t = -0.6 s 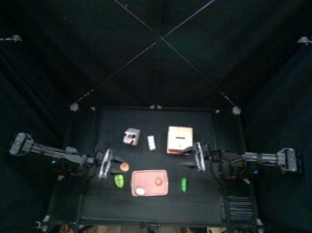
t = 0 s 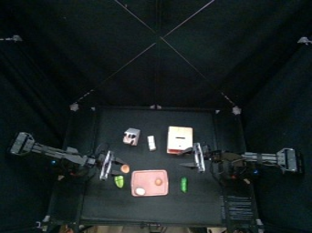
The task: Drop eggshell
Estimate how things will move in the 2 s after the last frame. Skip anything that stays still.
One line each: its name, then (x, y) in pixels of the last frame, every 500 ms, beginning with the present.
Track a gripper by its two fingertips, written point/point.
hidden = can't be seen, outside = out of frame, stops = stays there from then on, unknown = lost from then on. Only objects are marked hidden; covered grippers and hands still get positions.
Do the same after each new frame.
brown eggshell half: (125, 168) (138, 175) (150, 179) (153, 180) (153, 182)
left gripper: (127, 164)/(125, 174) (141, 171)/(139, 180) (153, 175)/(152, 184) (156, 172)/(155, 182) (154, 169)/(154, 182)

